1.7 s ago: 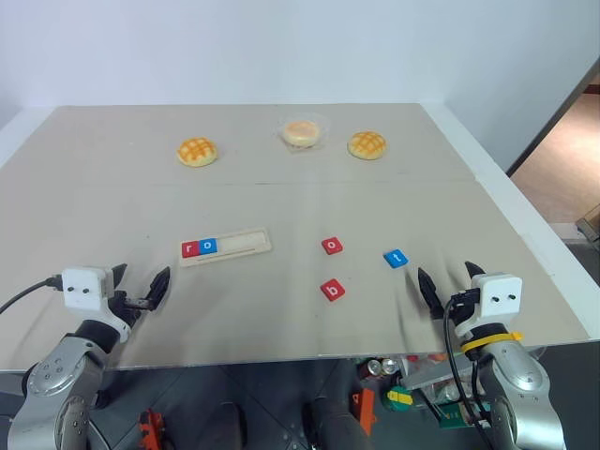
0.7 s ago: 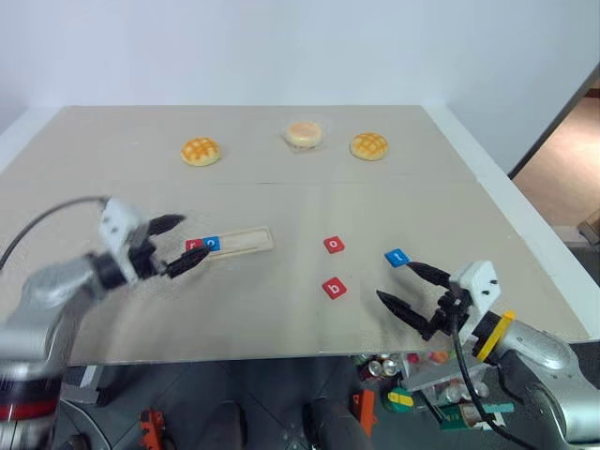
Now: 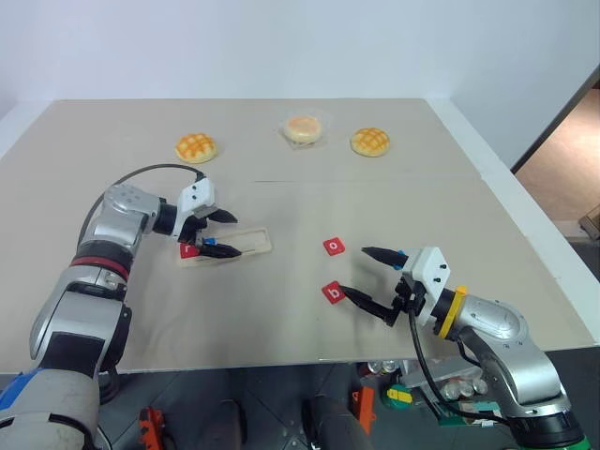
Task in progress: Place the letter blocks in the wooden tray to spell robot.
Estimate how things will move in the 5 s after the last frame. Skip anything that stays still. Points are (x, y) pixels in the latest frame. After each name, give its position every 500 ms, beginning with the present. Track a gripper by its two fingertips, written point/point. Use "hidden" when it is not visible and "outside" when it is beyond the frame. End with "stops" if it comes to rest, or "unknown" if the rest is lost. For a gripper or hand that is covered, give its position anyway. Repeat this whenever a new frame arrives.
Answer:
wooden tray: (225, 247) (224, 248) (223, 249) (225, 252) (239, 264) (262, 275) (279, 279) (285, 279) (286, 278) (285, 278) (282, 277)
red letter r block: (188, 249) (188, 251) (188, 253) (190, 255) (204, 261) (227, 270) (244, 275) stops
blue letter o block: (206, 247) (206, 248) (206, 249) (208, 251) (223, 260) (246, 270) (262, 275) stops
red letter b block: (334, 292) (333, 292) (332, 291) (331, 290) (331, 290) (333, 289) (338, 289) (344, 289) stops
left gripper: (237, 221)/(242, 253) (234, 226)/(240, 255) (230, 230)/(238, 258) (232, 236)/(239, 263) (250, 247)/(250, 278) (272, 257)/(273, 290) (288, 262)/(291, 296) (295, 261)/(298, 295) (291, 264)/(293, 304) (281, 275)/(284, 322) (275, 277)/(286, 325)
right gripper: (338, 286)/(361, 249) (339, 288)/(362, 251) (340, 289)/(362, 253) (340, 290)/(363, 254) (337, 289)/(361, 253) (336, 288)/(361, 253) (334, 288)/(359, 253) (332, 288)/(356, 253) (337, 293)/(355, 256) (342, 300)/(351, 268) (343, 297)/(350, 278)

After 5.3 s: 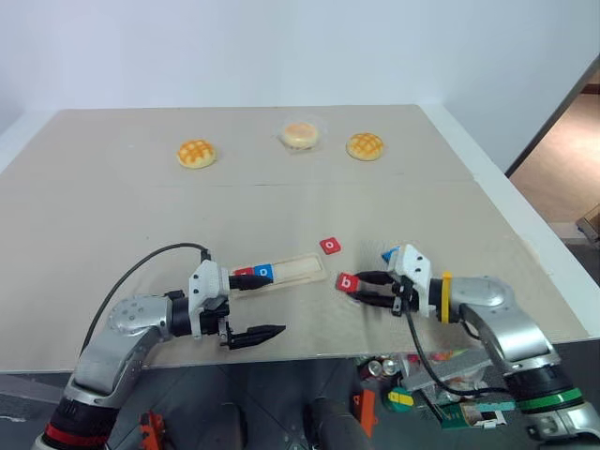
red letter r block: (245, 277) (243, 279) (241, 279) (240, 280) (240, 280) (240, 281) (239, 282) (237, 283) stops
blue letter o block: (263, 273) (262, 275) (260, 275) (259, 276) (259, 276) (259, 277) (258, 279) (255, 279) stops
red letter b block: (347, 282) (292, 261) (284, 266) (277, 271) (277, 272) (277, 273) (276, 274) stops
left gripper: (272, 280)/(286, 327) (243, 266)/(265, 301) (243, 268)/(267, 303) (244, 269)/(270, 305) (247, 270)/(272, 305) (248, 270)/(274, 306) (250, 271)/(275, 307) (253, 273)/(277, 309) (252, 272)/(276, 309) (250, 270)/(275, 303) (242, 267)/(270, 300)
right gripper: (347, 293)/(354, 276) (296, 270)/(297, 250) (287, 275)/(287, 256) (281, 279)/(279, 261) (281, 280)/(279, 261) (280, 281)/(278, 262) (280, 283)/(278, 264) (277, 286)/(276, 267) stops

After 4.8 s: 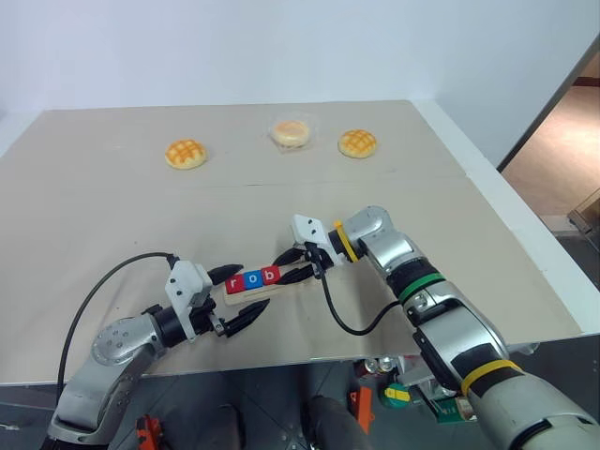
right gripper: (275, 283)/(273, 264) (277, 286)/(275, 266) (282, 288)/(280, 269) (282, 270)/(281, 238) (284, 267)/(283, 244) (286, 272)/(286, 269) (285, 277)/(285, 274) (280, 279)/(280, 277) (283, 273)/(283, 270) (285, 273)/(285, 270) (276, 275)/(276, 272)

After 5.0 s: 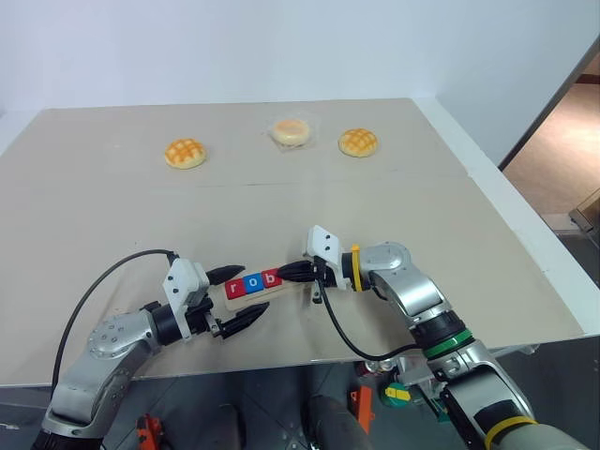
red letter o block: hidden (322, 247) (328, 247) (329, 248) (335, 258) (345, 279) (347, 282) (347, 282) (346, 282) (346, 285) (347, 289)
left gripper: (246, 267)/(269, 302) (242, 265)/(267, 300) (243, 258)/(269, 292) (245, 259)/(270, 293) (246, 261)/(271, 296) (246, 263)/(270, 300) (251, 268)/(273, 307) (257, 269)/(277, 308) (259, 270)/(279, 310) stops
right gripper: (276, 275)/(276, 272) (280, 221)/(292, 200) (304, 233)/(333, 228) (314, 244)/(336, 237) (326, 260)/(343, 252) (336, 281)/(354, 275) (339, 255)/(380, 241) (342, 285)/(357, 256) (340, 302)/(340, 263) (338, 310)/(337, 270) (339, 320)/(340, 278)

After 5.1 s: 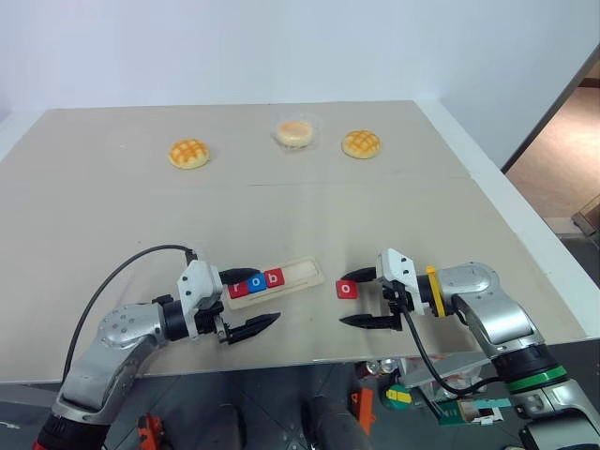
red letter o block: (347, 289) (338, 276) (329, 264) (308, 263) (293, 270) (291, 272) (290, 273) (290, 277) (288, 278) (291, 279) (294, 280)
left gripper: (261, 271)/(280, 313) (256, 262)/(277, 303) (252, 253)/(273, 293) (246, 252)/(269, 289) (242, 255)/(268, 289) (242, 256)/(268, 290) (242, 257)/(268, 290) (243, 258)/(270, 291) (252, 261)/(275, 298) (249, 269)/(270, 306) (257, 287)/(270, 335)
right gripper: (339, 320)/(340, 278) (331, 299)/(333, 266) (322, 278)/(325, 253) (303, 273)/(305, 253) (289, 280)/(288, 260) (287, 282)/(286, 262) (286, 283)/(285, 263) (287, 288)/(285, 267) (284, 306)/(282, 268) (299, 298)/(301, 262) (341, 244)/(361, 218)

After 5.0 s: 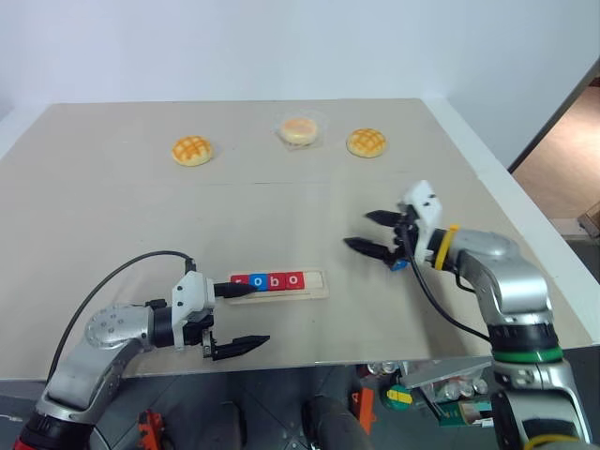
blue letter t block: (396, 261) (393, 260) (388, 260) (351, 262) (335, 266) (336, 267) (338, 268) (338, 268) (338, 267) (337, 269) (335, 271)
left gripper: (258, 289)/(270, 337) (269, 283)/(277, 333) (272, 280)/(279, 331) (271, 287)/(279, 336) (270, 284)/(279, 332) (268, 276)/(280, 324) (267, 269)/(280, 315) (266, 268)/(282, 314) (265, 271)/(281, 316) (265, 275)/(280, 320) (265, 278)/(280, 325)
right gripper: (344, 240)/(366, 215) (369, 256)/(402, 246) (376, 260)/(399, 255) (341, 264)/(361, 256) (328, 264)/(349, 251) (336, 256)/(359, 237) (343, 249)/(369, 223) (334, 274)/(343, 240) (332, 286)/(331, 249) (332, 291)/(330, 254) (331, 296)/(332, 259)

